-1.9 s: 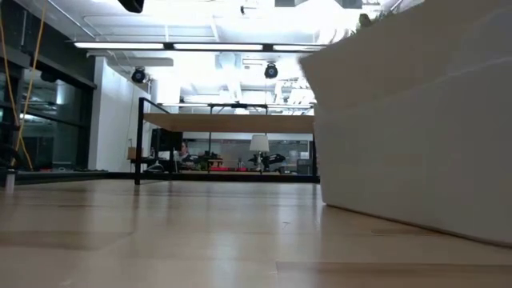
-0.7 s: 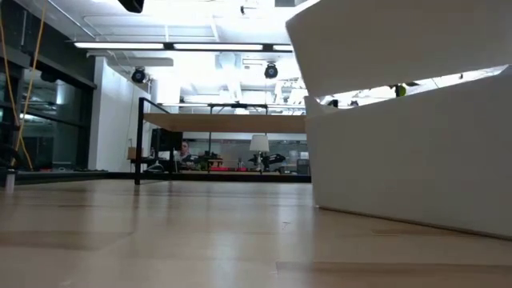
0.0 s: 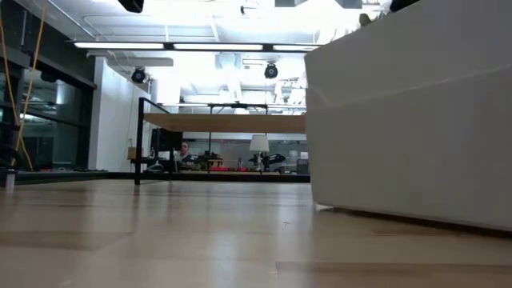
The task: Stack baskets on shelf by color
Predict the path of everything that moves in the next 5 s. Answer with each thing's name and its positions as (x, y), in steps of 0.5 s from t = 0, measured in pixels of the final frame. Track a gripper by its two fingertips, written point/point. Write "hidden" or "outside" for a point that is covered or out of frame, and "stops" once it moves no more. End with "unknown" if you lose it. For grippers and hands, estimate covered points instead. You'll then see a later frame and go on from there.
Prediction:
white plastic basket: (420, 112) (415, 123) (414, 124) (414, 125) (417, 126) (430, 129) (445, 131) stops
white plastic basket: (417, 151) (413, 156) (413, 157) (413, 157) (415, 157) (427, 158) (443, 160) stops
left gripper: (164, 0)/(136, 11) (164, 0)/(136, 11) (164, 0)/(136, 11) (164, 0)/(136, 11) (164, 0)/(136, 11) (164, 0)/(137, 10) (164, 0)/(137, 11) (169, 5)/(141, 19) (183, 21)/(153, 43) (195, 38)/(163, 66) (168, 62)/(136, 82)
right gripper: (404, 68)/(416, 72) (396, 72)/(423, 76) (363, 54)/(383, 58) (328, 35)/(339, 38) (301, 60)/(309, 62) (312, 95)/(319, 97) (347, 93)/(354, 94) (357, 58)/(363, 60) (360, 49)/(366, 52) (362, 41)/(368, 45) (364, 50)/(371, 54)

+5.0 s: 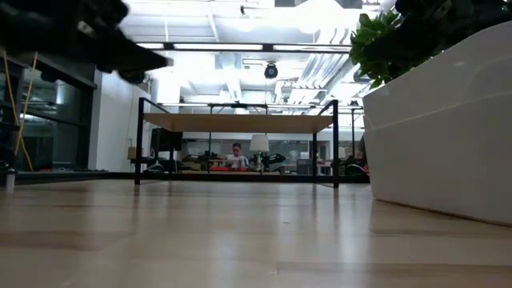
left gripper: (168, 62)/(136, 82) (139, 72)/(110, 99) (139, 82)/(105, 106) stops
right gripper: (364, 50)/(371, 54) (378, 45)/(388, 51) (405, 30)/(414, 53) (425, 51)/(412, 63) (434, 70)/(413, 72) (436, 76)/(414, 78) stops

